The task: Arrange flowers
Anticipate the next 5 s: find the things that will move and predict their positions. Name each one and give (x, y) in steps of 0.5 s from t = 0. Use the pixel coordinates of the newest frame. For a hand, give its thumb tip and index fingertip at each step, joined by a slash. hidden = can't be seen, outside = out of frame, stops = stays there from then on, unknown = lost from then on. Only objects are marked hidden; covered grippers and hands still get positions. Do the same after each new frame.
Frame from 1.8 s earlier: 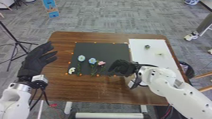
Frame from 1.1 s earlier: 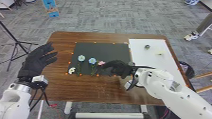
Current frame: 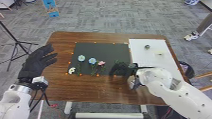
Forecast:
white carnation flower head: (160, 53) (160, 53) (160, 53) (160, 53) (160, 53) hidden (134, 46) (121, 50) (120, 55) (117, 59) (117, 58)
right black-gloved robot hand: (113, 74)/(110, 74) (116, 73)/(111, 70) (126, 54)/(126, 47) (145, 54)/(147, 46) (157, 55)/(160, 46) (157, 54)/(158, 48) (139, 48)/(139, 43) (122, 52)/(120, 46) (121, 57)/(118, 51) (118, 60)/(115, 56) (122, 53)/(120, 42)

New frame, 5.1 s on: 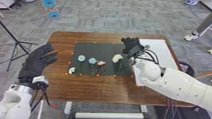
dark blue-green flower head: (147, 47) hidden (147, 47) (144, 49) (141, 51) (135, 55) (127, 64) (125, 66) stops
left black-gloved robot hand: (57, 59)/(57, 53) (57, 59)/(57, 53) (57, 59)/(58, 52) (57, 58)/(58, 52) (57, 58)/(58, 52) (57, 58)/(58, 52) (57, 58)/(58, 52) (58, 58)/(58, 51) (58, 58)/(58, 51) (57, 58)/(57, 51) (53, 60)/(51, 52)
right black-gloved robot hand: (123, 52)/(122, 40) (140, 46)/(140, 35) (149, 49)/(150, 41) (145, 51)/(145, 44) (142, 52)/(141, 48) (136, 57)/(135, 53) (129, 66)/(127, 62) (127, 67)/(125, 62) (124, 67)/(124, 59) (159, 39)/(156, 23) (153, 59)/(156, 51)

